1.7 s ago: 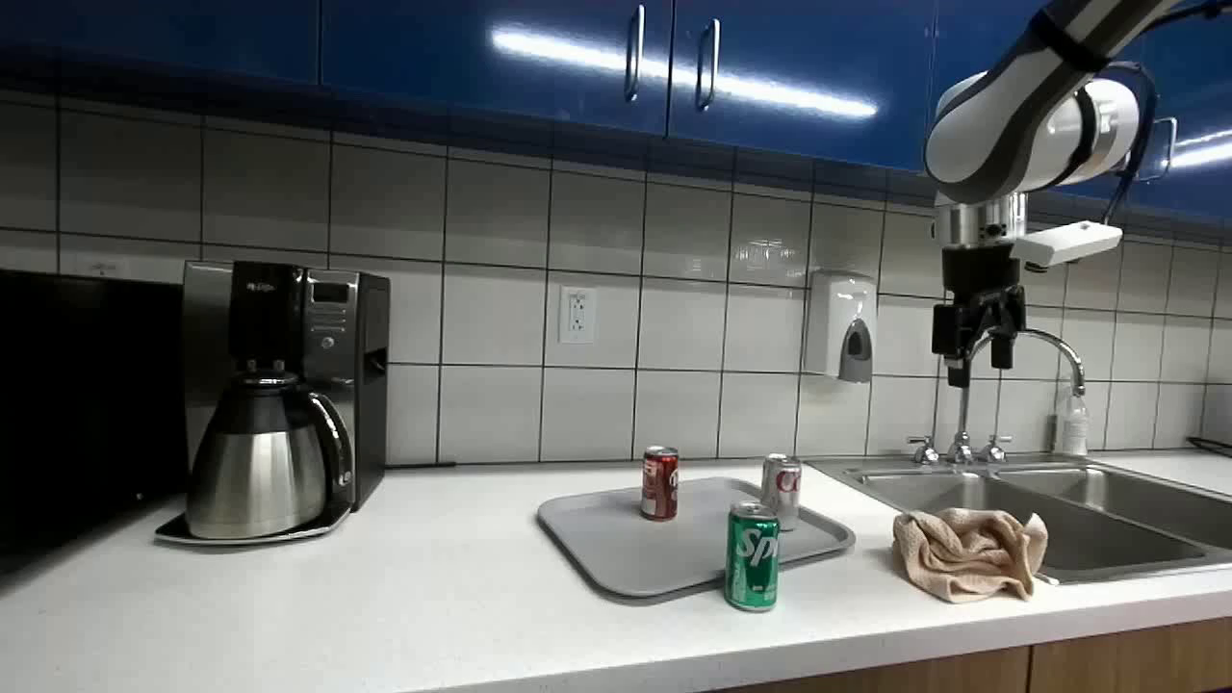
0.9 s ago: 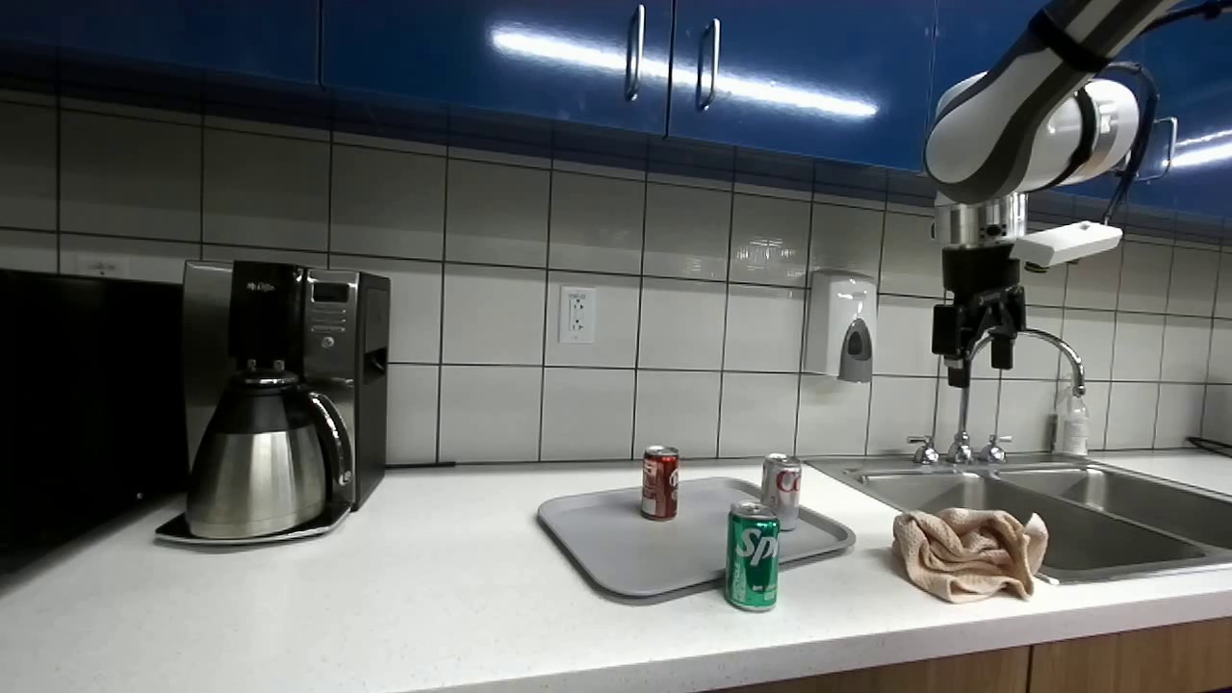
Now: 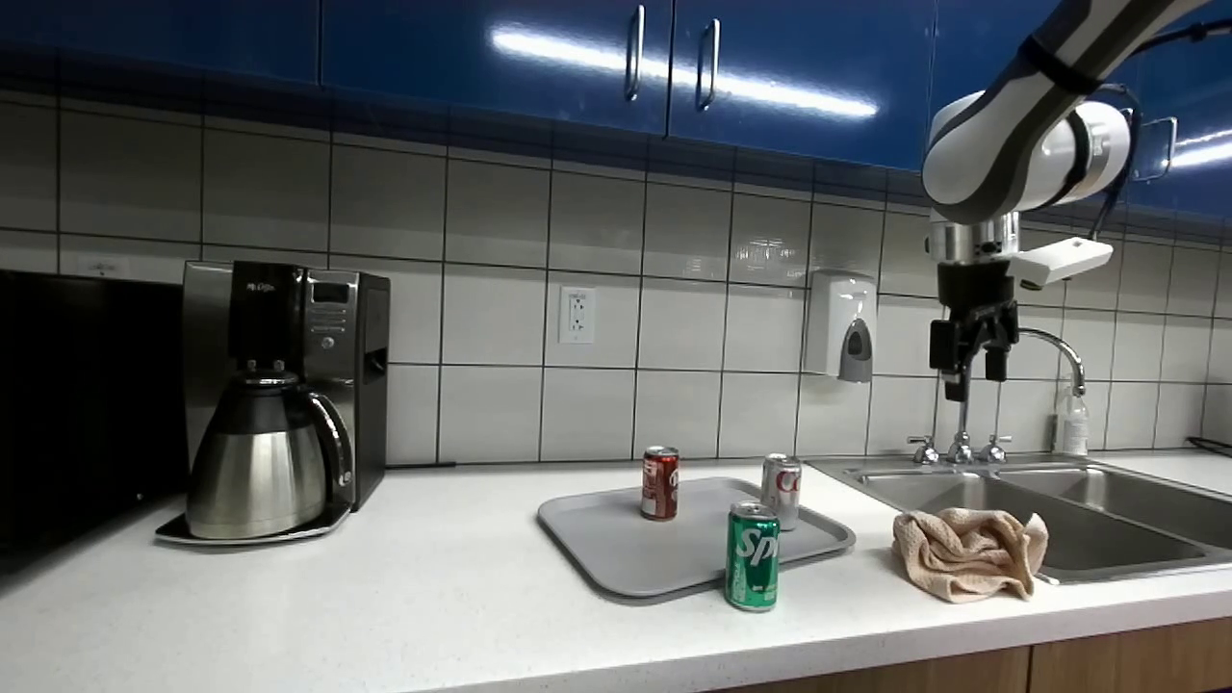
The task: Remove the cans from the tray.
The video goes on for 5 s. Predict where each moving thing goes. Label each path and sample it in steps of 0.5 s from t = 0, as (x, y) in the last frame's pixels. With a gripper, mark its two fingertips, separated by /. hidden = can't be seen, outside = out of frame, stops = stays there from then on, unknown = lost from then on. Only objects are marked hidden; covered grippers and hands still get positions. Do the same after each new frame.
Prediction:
gripper: (992, 380)/(960, 399) (981, 400)/(948, 418) (944, 426)/(911, 441) (910, 450)/(879, 466) (877, 460)/(845, 476) (852, 466)/(819, 482) (830, 471)/(794, 482) (819, 472)/(783, 483) (802, 474)/(767, 484) (797, 480)/(768, 488) (795, 482)/(771, 489)

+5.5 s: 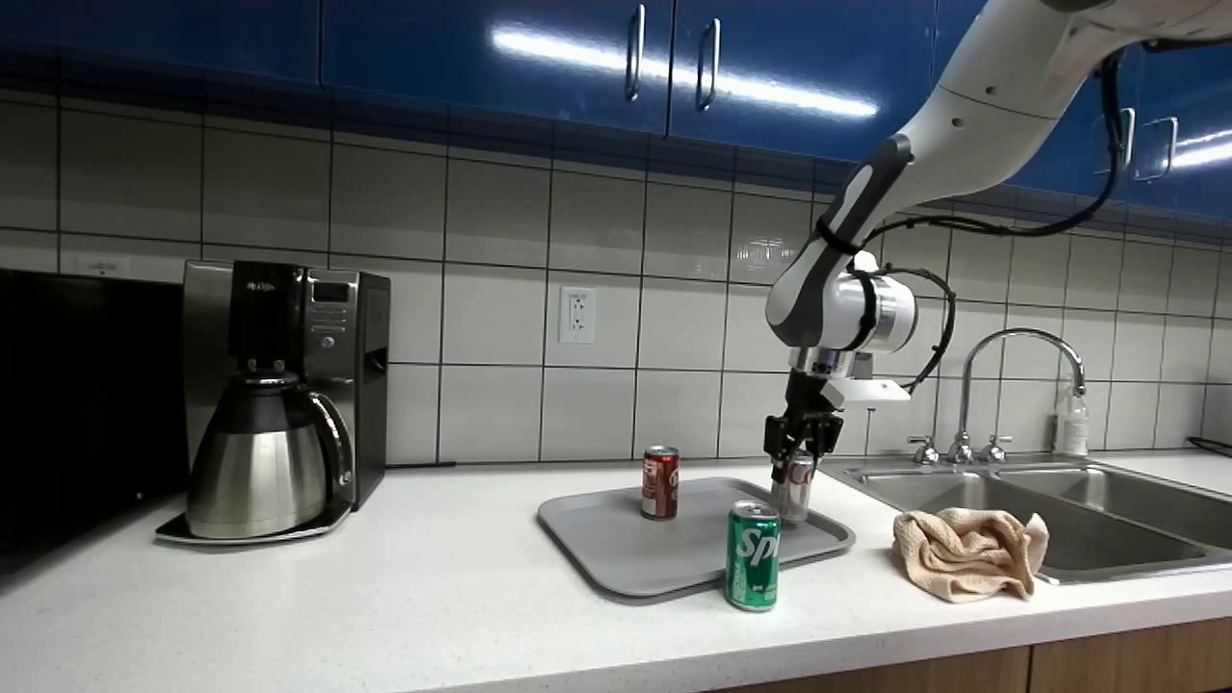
silver Diet Coke can: (791, 487) (813, 474) (833, 463) (856, 460) (870, 465) (870, 474) (868, 479) (867, 482) stops
gripper: (805, 476)/(780, 481) (822, 462)/(797, 465) (846, 453)/(821, 455) (872, 452)/(846, 454) (886, 457)/(860, 459) (885, 465)/(859, 468) (882, 469)/(857, 473) (880, 475)/(856, 480) (880, 474)/(855, 479) (886, 464)/(849, 472) (887, 446)/(850, 453)

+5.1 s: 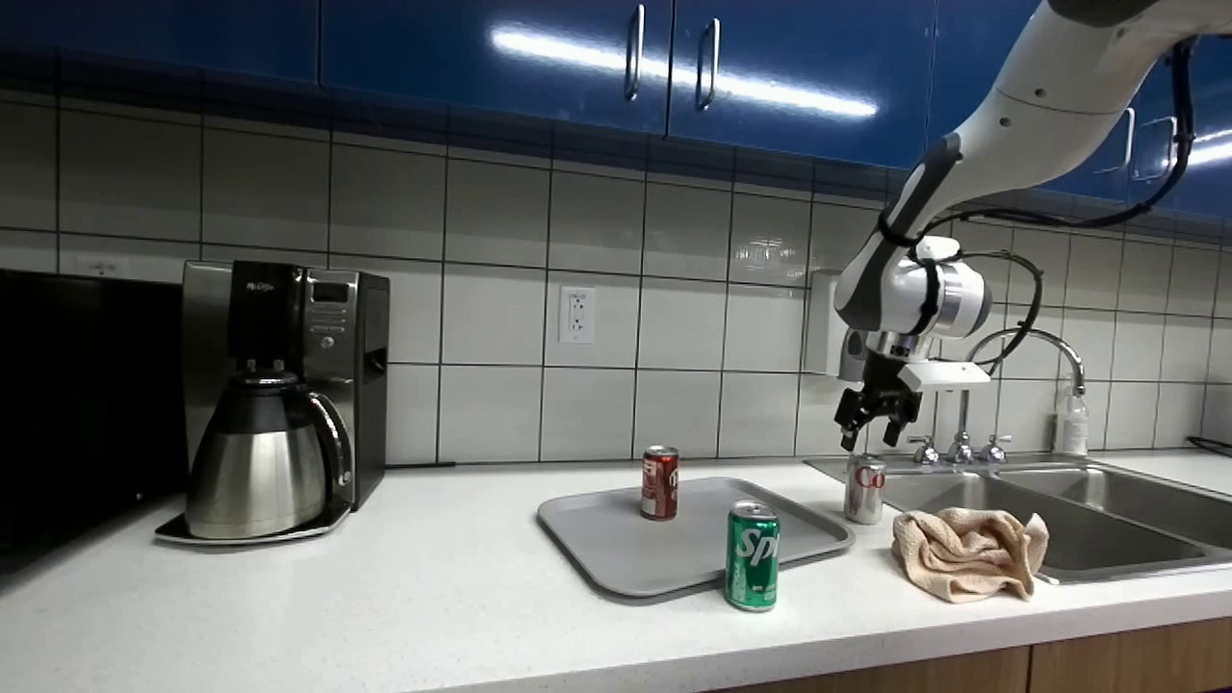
gripper: (887, 443)/(850, 450) (886, 429)/(850, 436) (866, 422)/(832, 429) (838, 422)/(805, 431) (838, 423)/(805, 431) (830, 431)/(798, 440) (806, 433)/(774, 442) (782, 433)/(751, 442) (760, 439)/(731, 449) (742, 446)/(715, 459) (727, 453)/(703, 468)

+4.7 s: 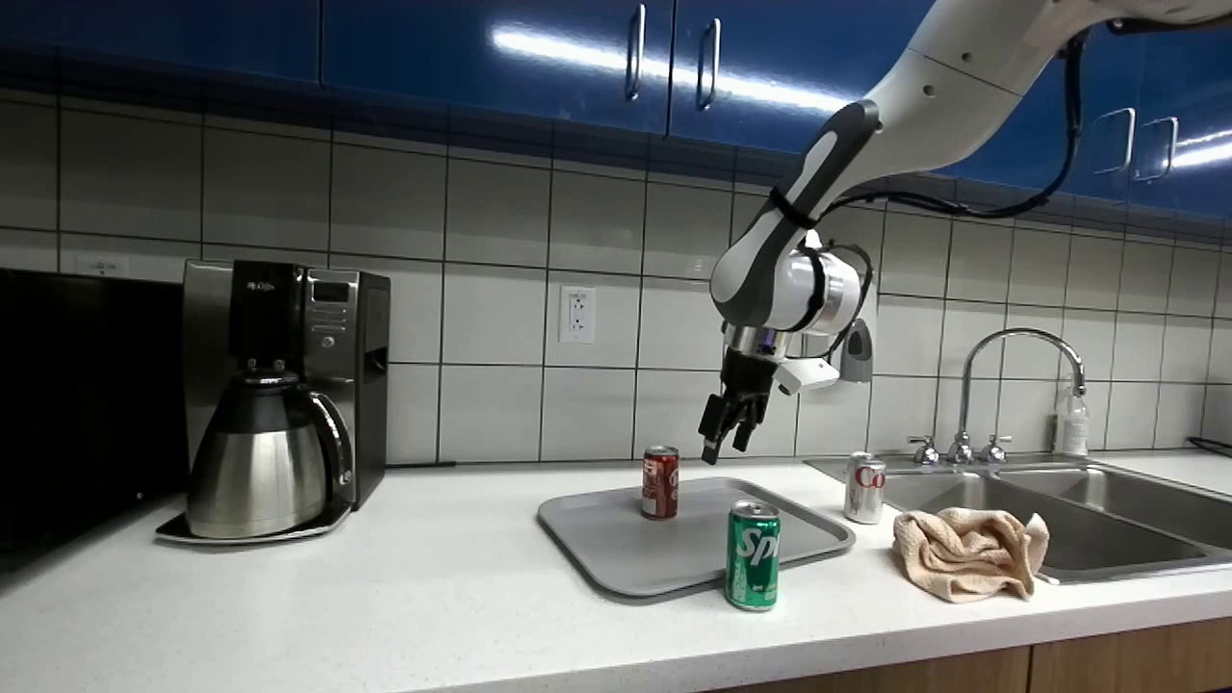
gripper: (736, 449)/(711, 463) (722, 454)/(698, 469) (709, 454)/(684, 468) (698, 459)/(671, 473) (689, 460)/(660, 474) (683, 461)/(653, 475) (677, 464)/(646, 478) (675, 465)/(646, 478) (671, 472)/(650, 481) (671, 471)/(650, 480) (670, 462)/(650, 471)

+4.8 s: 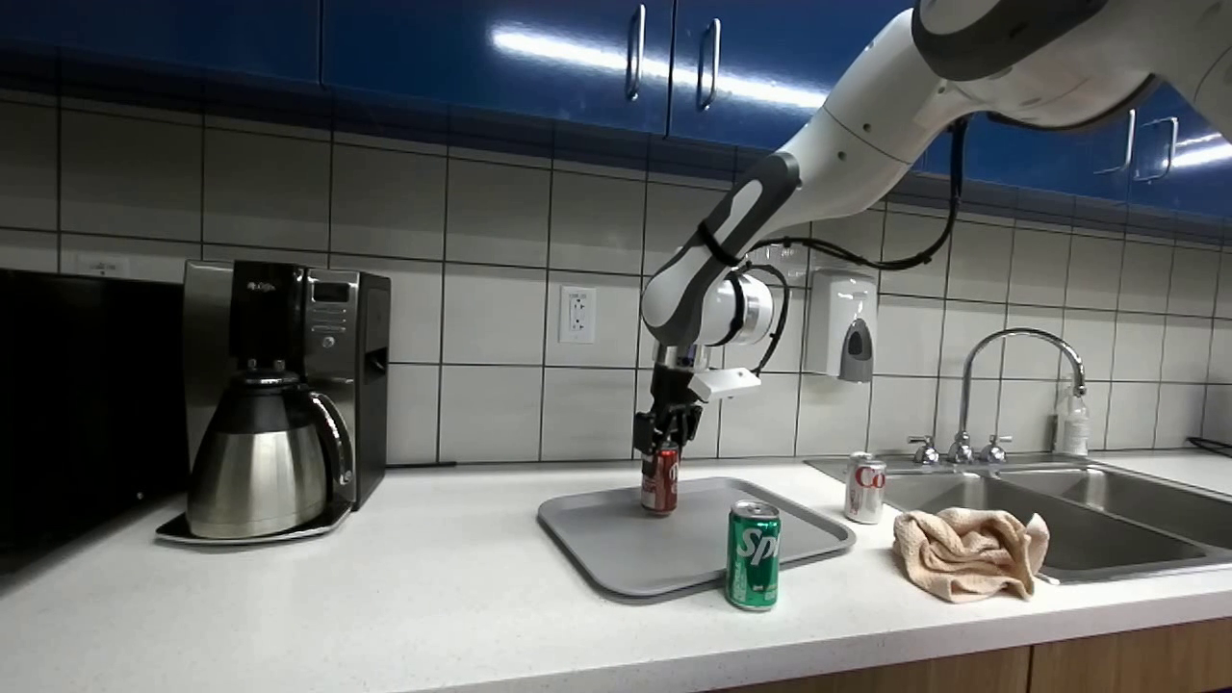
red soda can: (660, 479) (659, 470) (658, 469) (660, 467) (685, 456) (702, 454) (718, 451) (734, 448) (745, 444) (755, 442) (762, 445)
gripper: (671, 466)/(650, 475) (670, 459)/(649, 468) (670, 459)/(649, 468) (670, 458)/(649, 467) (696, 446)/(676, 454) (711, 442)/(690, 450) (730, 440)/(709, 448) (745, 439)/(724, 446) (757, 434)/(736, 441) (766, 433)/(745, 440) (774, 437)/(751, 443)

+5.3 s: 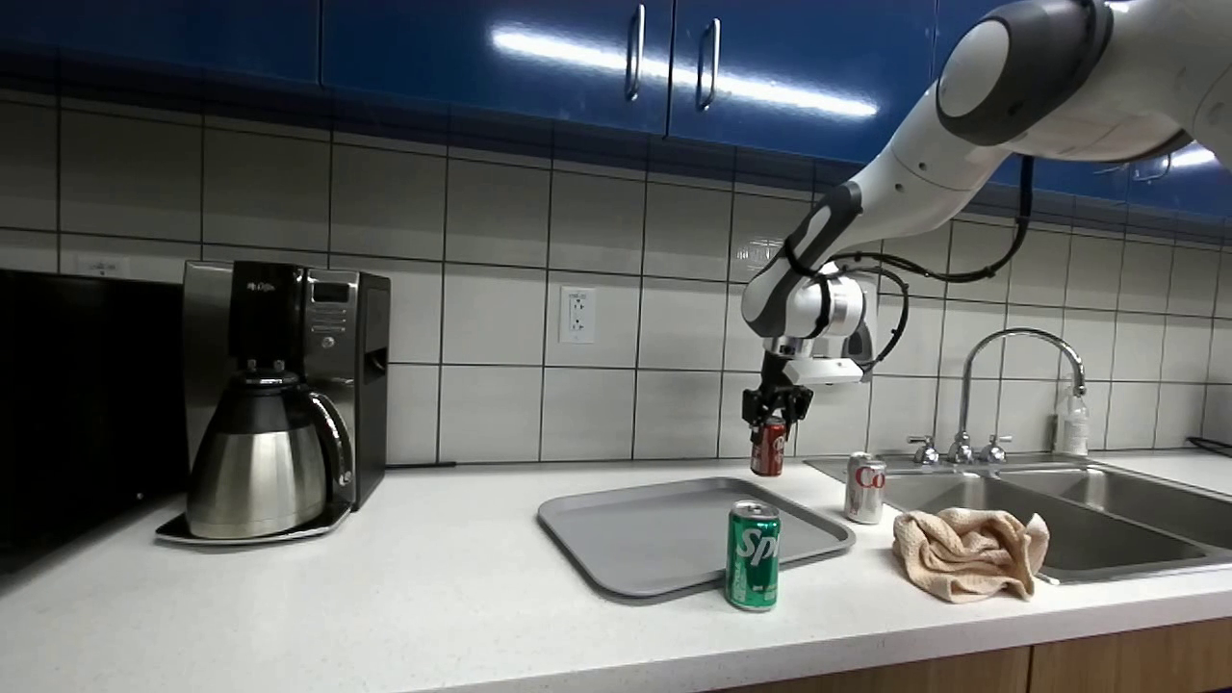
gripper: (781, 439)/(757, 444) (791, 442)/(767, 445) (792, 444)/(767, 446) (790, 450)/(765, 452) (788, 452)/(764, 455) (790, 455)/(764, 457) (796, 445)/(758, 448) (795, 438)/(758, 441) (798, 433)/(761, 437) (806, 435)/(770, 439) (818, 438)/(782, 445)

